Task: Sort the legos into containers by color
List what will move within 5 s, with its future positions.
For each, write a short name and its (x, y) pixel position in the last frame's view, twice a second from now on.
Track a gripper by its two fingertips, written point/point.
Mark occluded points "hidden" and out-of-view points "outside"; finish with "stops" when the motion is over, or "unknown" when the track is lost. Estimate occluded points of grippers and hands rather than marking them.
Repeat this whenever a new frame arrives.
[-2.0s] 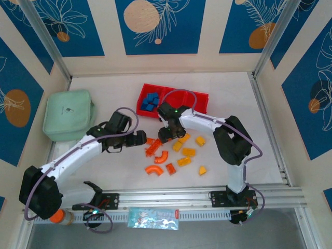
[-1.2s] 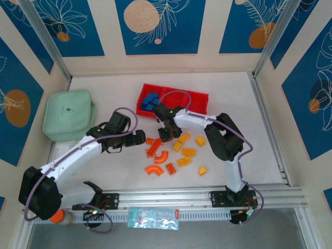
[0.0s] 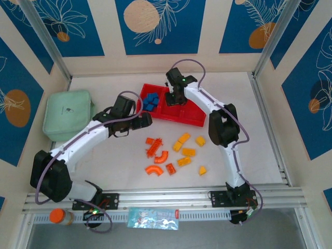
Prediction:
small orange ridged brick: (171, 169) (171, 169) (171, 169) (171, 169) (171, 169) (171, 169) (171, 169) (170, 153) (168, 119) (168, 107) (167, 109)
robot's left gripper: (131, 125)/(148, 121) (132, 125)/(148, 120) (132, 123)/(149, 118) (129, 133)/(145, 129) (123, 148)/(140, 143) (122, 151)/(139, 146) (122, 151)/(139, 146) (123, 151)/(139, 146) (129, 139)/(145, 134) (130, 134)/(147, 130) (130, 133)/(147, 128)
robot's right gripper: (170, 104)/(175, 103) (169, 102)/(176, 100) (167, 103)/(175, 101) (167, 125)/(177, 122) (166, 156)/(177, 151) (167, 168)/(177, 163) (169, 168)/(175, 166) (168, 158)/(173, 156) (166, 114)/(171, 114) (168, 105)/(173, 104) (165, 105)/(173, 104)

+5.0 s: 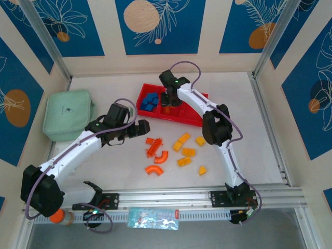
orange curved brick: (162, 158) (162, 158) (162, 158) (162, 158) (162, 158) (162, 158) (165, 141) (168, 122) (171, 106) hidden hidden
robot's left gripper: (130, 133)/(147, 128) (130, 132)/(147, 127) (125, 139)/(142, 134) (121, 147)/(137, 142) (120, 148)/(137, 143) (120, 148)/(137, 143) (121, 148)/(138, 143) (126, 135)/(143, 130) (127, 130)/(144, 125) (127, 128)/(143, 122) (123, 129)/(139, 124)
robot's right gripper: (165, 105)/(172, 104) (166, 99)/(175, 98) (164, 126)/(175, 124) (160, 148)/(172, 148) (162, 151)/(172, 152) (164, 151)/(170, 152) (166, 144)/(172, 144) (171, 106)/(176, 106) (173, 100)/(179, 99) (170, 99)/(180, 97) (162, 111)/(175, 108)

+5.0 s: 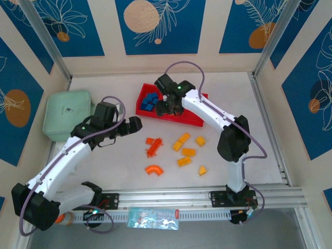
orange curved brick: (154, 170) (154, 170) (154, 170) (154, 170) (154, 170) (162, 138) (168, 114) (170, 108) (173, 103) (174, 100) (174, 100)
robot's left gripper: (123, 130)/(139, 124) (115, 151)/(132, 145) (111, 155)/(128, 148) (111, 155)/(128, 148) (111, 156)/(128, 149) (113, 147)/(130, 140) (120, 131)/(136, 124) (123, 129)/(139, 122) (123, 126)/(139, 119) (118, 128)/(134, 121) (115, 138)/(131, 131)
robot's right gripper: (162, 113)/(175, 110) (156, 153)/(169, 147) (158, 174)/(169, 165) (158, 176)/(166, 167) (159, 174)/(163, 169) (166, 150)/(171, 147) (173, 109)/(179, 108) (174, 101)/(180, 101) (171, 100)/(181, 100) (160, 118)/(173, 116) (151, 142)/(166, 141)

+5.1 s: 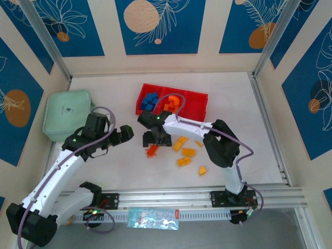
long orange piece with pegs: (154, 148) (156, 149) (160, 151) (162, 150) (163, 140) (168, 107) (169, 107) (170, 106) hidden (171, 106) (171, 106)
robot's left gripper: (114, 140)/(131, 133) (114, 141)/(130, 134) (114, 141)/(130, 134) (114, 141)/(130, 134) (115, 141)/(132, 134) (122, 131)/(137, 124) (123, 128)/(139, 121) (121, 126)/(137, 119) (116, 139)/(131, 133) (112, 145)/(128, 138) (112, 145)/(127, 138)
robot's right gripper: (150, 145)/(165, 144) (153, 148)/(167, 149) (159, 150)/(169, 151) (161, 148)/(167, 148) (159, 137)/(165, 137) (166, 100)/(172, 101) (166, 99)/(175, 99) (157, 104)/(170, 102) (147, 131)/(162, 128) (145, 140)/(159, 139) (148, 141)/(155, 141)

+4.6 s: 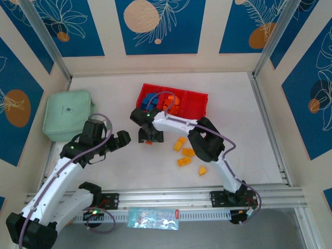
orange square brick: (149, 141) (150, 140) (153, 134) (166, 111) (168, 103) stops
robot's left gripper: (112, 145)/(128, 138) (112, 145)/(127, 138) (112, 145)/(128, 137) (119, 134)/(135, 126) (124, 129)/(139, 122) (124, 128)/(138, 121) (124, 137)/(138, 131) (130, 143)/(144, 138) stops
robot's right gripper: (146, 141)/(159, 140) (148, 141)/(154, 141) (149, 134)/(154, 134) (170, 106)/(176, 107) (166, 99)/(175, 99) (169, 102)/(180, 102) (174, 127)/(187, 126) (175, 144)/(187, 143) (172, 144)/(184, 144) (167, 142)/(177, 142) (169, 144)/(176, 144)

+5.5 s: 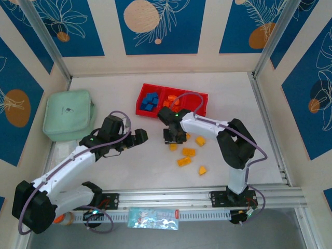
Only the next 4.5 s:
yellow brick: (173, 146) (189, 117) (193, 105) (194, 104) (195, 104) (195, 104) (195, 104) (195, 104) (195, 104) hidden
yellow rounded brick: (200, 141) (200, 141) (200, 141) (200, 141) (199, 141) (198, 142) (197, 142) (196, 143) (196, 130) (193, 114)
robot's left gripper: (132, 143)/(146, 137) (139, 138)/(153, 132) (144, 130)/(158, 126) (144, 129)/(159, 125) (144, 131)/(159, 127) (148, 138)/(163, 133) (152, 138)/(167, 134) (151, 138)/(166, 134) (150, 137)/(166, 134) (146, 130)/(163, 127)
robot's right gripper: (171, 142)/(176, 142) (187, 113)/(193, 114) (192, 100)/(197, 102) (189, 97)/(197, 99) (191, 98)/(201, 101) (196, 131)/(208, 133) (190, 141)/(200, 141) (194, 142)/(199, 142) (194, 129)/(200, 130) (192, 111)/(197, 112)

